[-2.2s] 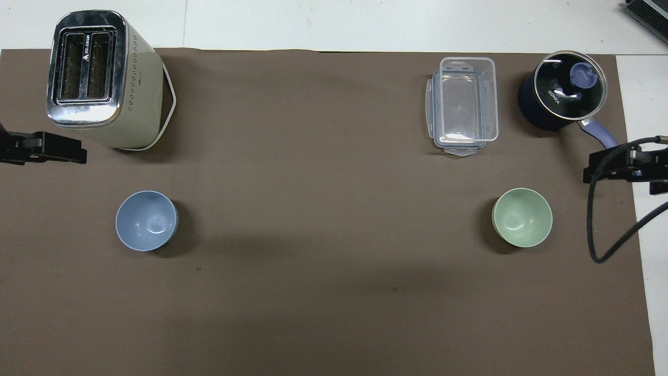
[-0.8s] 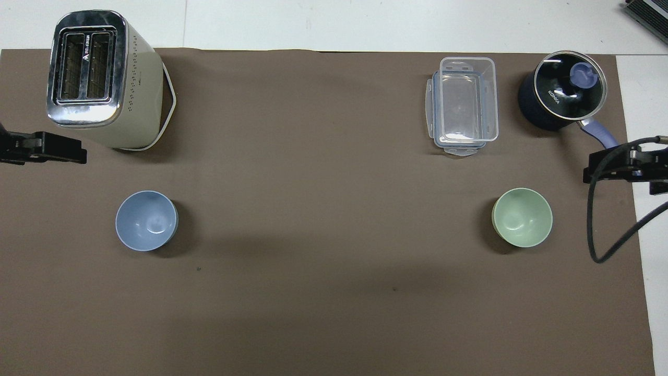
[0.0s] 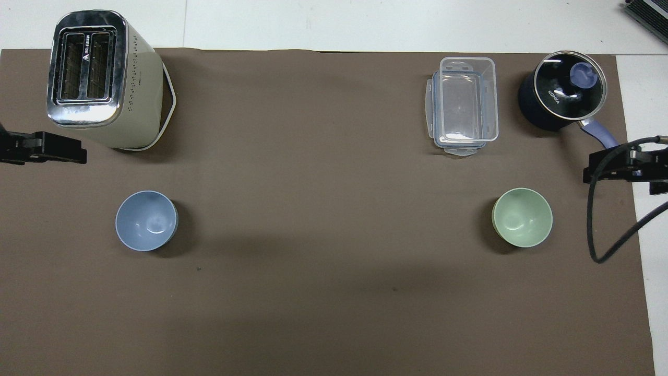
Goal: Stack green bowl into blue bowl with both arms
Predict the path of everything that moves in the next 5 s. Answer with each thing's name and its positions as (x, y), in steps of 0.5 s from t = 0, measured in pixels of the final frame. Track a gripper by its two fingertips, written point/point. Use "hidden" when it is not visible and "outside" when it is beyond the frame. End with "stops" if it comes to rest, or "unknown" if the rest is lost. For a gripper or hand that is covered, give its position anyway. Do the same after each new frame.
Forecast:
blue bowl: (146, 220) (146, 220) (146, 220) (146, 220) (146, 220) (149, 221) (156, 219) (172, 211) (207, 203) (264, 219) (296, 231)
robot's left gripper: (79, 155)/(21, 157) (106, 158)/(49, 156) (105, 200)/(56, 196) (120, 219)/(77, 214) (130, 207)/(92, 207) (150, 211)/(116, 213) (144, 216)/(133, 216) (134, 208)/(133, 208) (182, 199)/(180, 199) (240, 212)/(238, 212) (275, 223)/(273, 222)

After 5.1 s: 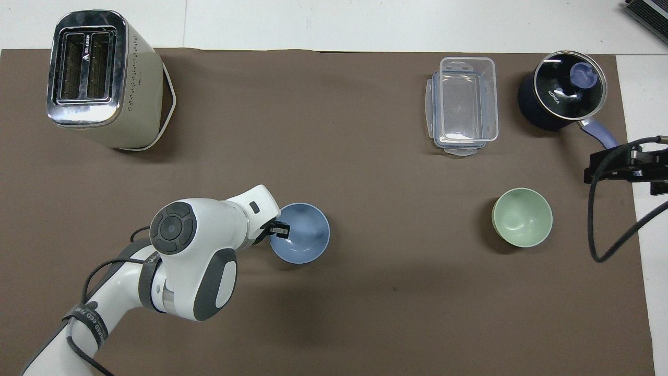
green bowl: (522, 217) (522, 217) (522, 217) (522, 217) (522, 217) (522, 217) (521, 219) (521, 218) (496, 216) (453, 218) (397, 227)
robot's left gripper: (277, 223)/(274, 222) (273, 204)/(240, 201) (213, 174)/(175, 173) (136, 156)/(90, 154) (94, 152)/(43, 155) (90, 158)/(35, 161) (72, 157)/(13, 161) (67, 158)/(8, 163) (67, 160)/(8, 165) (64, 163)/(4, 167) (61, 163)/(1, 168)
robot's right gripper: (653, 188)/(591, 177) (658, 189)/(596, 177) (660, 196)/(601, 186) (626, 223)/(576, 217) (590, 227)/(549, 222) (568, 228)/(537, 224) (556, 231)/(542, 229) (552, 223)/(550, 223) (511, 215)/(509, 216) (441, 228)/(438, 228) (379, 244)/(377, 244)

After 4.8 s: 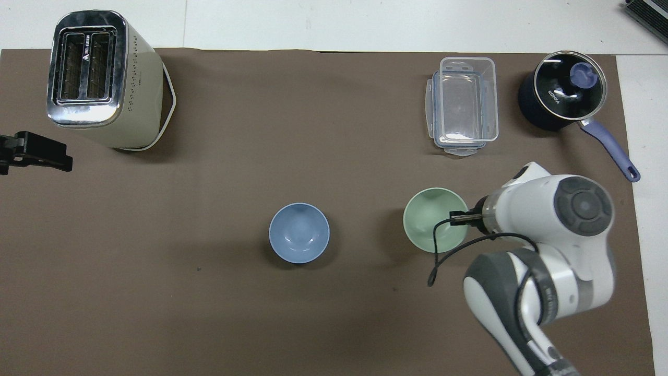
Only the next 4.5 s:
green bowl: (436, 220) (347, 236) (304, 241) (298, 237) (298, 234) stops
robot's right gripper: (404, 238)/(402, 238) (356, 248)/(354, 248) (341, 248)/(339, 247) (334, 244)/(332, 243) (334, 242)/(332, 241) (340, 242)/(327, 239) (363, 231)/(323, 221) (468, 194)/(425, 179) (581, 180)/(529, 165) (614, 167)/(556, 155)

